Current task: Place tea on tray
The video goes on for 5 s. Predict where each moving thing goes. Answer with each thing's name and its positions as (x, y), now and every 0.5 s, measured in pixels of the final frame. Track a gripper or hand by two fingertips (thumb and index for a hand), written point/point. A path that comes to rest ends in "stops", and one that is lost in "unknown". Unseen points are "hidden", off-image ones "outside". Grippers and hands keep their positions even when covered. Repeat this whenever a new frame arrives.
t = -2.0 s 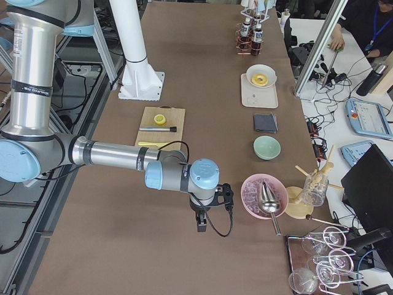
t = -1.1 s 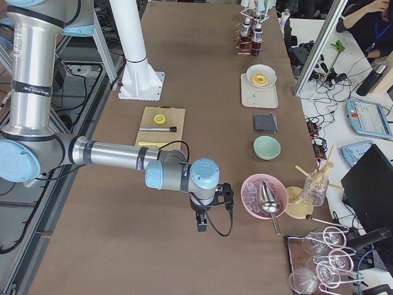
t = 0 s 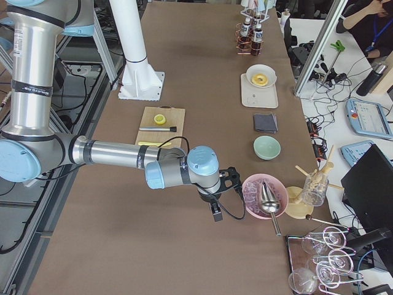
dark tea bottle with white cap: (244, 34) (244, 34) (244, 34) (244, 34) (244, 34) (244, 34) (244, 34) (244, 34) (245, 33) (246, 30) (246, 24)
robot's left gripper: outside (239, 5)/(236, 10) (245, 12)/(244, 17) (245, 19)/(244, 26) (246, 20)/(245, 26) (247, 20)/(246, 26) (248, 18)/(247, 25) (248, 18)/(247, 25) (249, 21)/(249, 24) (250, 19)/(250, 21) (252, 10)/(252, 12)
robot's right gripper: (211, 195)/(218, 216) (217, 181)/(223, 202) (218, 178)/(223, 199) stops

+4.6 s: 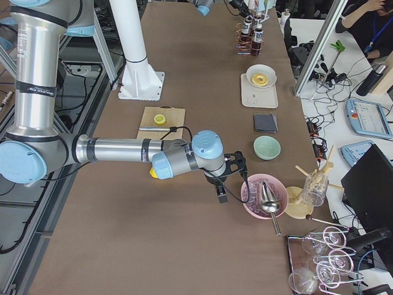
dark tea bottle with white cap: (246, 30) (246, 23) (246, 16) (242, 24) (234, 42) (223, 58) (213, 74) (211, 77) stops
robot's left gripper: (251, 18)/(250, 21) (252, 9)/(252, 11) outside/(252, 1) (251, 4)/(250, 6) (239, 33)/(237, 36) (221, 56)/(219, 58) (216, 63)/(214, 65) (216, 63)/(214, 66) (219, 54)/(214, 60) (227, 39)/(222, 44) (227, 19)/(223, 23)
robot's right gripper: (219, 178)/(224, 198) (219, 178)/(224, 198) (219, 178)/(224, 198) (219, 177)/(224, 197) (221, 173)/(227, 193) (221, 172)/(227, 192) (221, 172)/(227, 192) (221, 172)/(227, 192) (221, 172)/(227, 192) (224, 165)/(230, 185) (226, 147)/(231, 166)

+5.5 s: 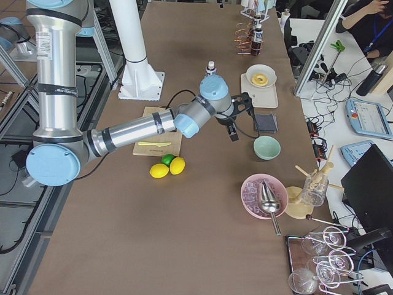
dark tea bottle with white cap: (210, 78) (210, 78) (210, 78) (210, 78) (210, 78) (210, 78) (210, 78) (210, 78) (214, 78) (230, 76) (246, 74)
human hand on the left: (382, 0)/(389, 2) (383, 1)/(390, 3) (383, 1)/(391, 5) (384, 1)/(391, 6) (384, 2)/(391, 6) (384, 2)/(391, 6) (385, 2)/(391, 6) (384, 7)/(388, 13) (381, 18)/(380, 28) (383, 9)/(386, 16) (386, 1)/(392, 4)
robot's right gripper: (229, 121)/(235, 138) (237, 76)/(242, 92) (225, 48)/(227, 61) (217, 51)/(219, 61) (213, 57)/(214, 65) (212, 60)/(213, 68) (213, 61)/(213, 68) (213, 64)/(213, 69) (213, 64)/(213, 68) (223, 61)/(224, 64) (251, 60)/(252, 63)

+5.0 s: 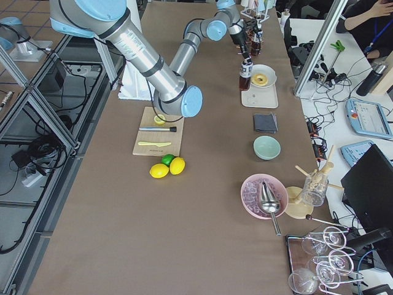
dark tea bottle with white cap: (246, 74) (252, 78) (258, 83) (263, 86) stops
human hand on the left: (386, 1)/(392, 4) (386, 1)/(392, 4) (387, 1)/(392, 4) (386, 1)/(392, 4) (385, 0)/(391, 3) (383, 0)/(389, 1) (382, 0)/(389, 1) (382, 0)/(389, 1) (382, 0)/(389, 1) (377, 7)/(381, 9) (365, 22)/(364, 28)
robot's left gripper: (224, 1)/(219, 7) (223, 1)/(219, 7) (224, 1)/(219, 7) (224, 1)/(220, 7) (224, 1)/(220, 7) (224, 1)/(219, 7) (224, 0)/(219, 6) outside/(220, 6) outside/(220, 6) (221, 1)/(217, 7) (215, 1)/(212, 6)
robot's right gripper: (249, 59)/(249, 62) (267, 69)/(268, 72) (268, 71)/(269, 75) (267, 72)/(268, 75) (270, 63)/(271, 73) (264, 60)/(265, 72) (240, 97)/(240, 110) (221, 141)/(222, 156) (207, 183)/(211, 204) (198, 198)/(202, 220) (197, 199)/(200, 221)

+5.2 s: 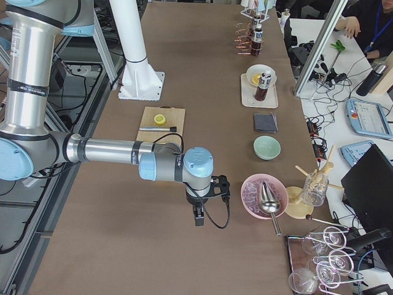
human hand on the left: (359, 29)/(356, 36) (354, 35)/(350, 41) (348, 40)/(343, 46) (344, 44)/(339, 49) stops

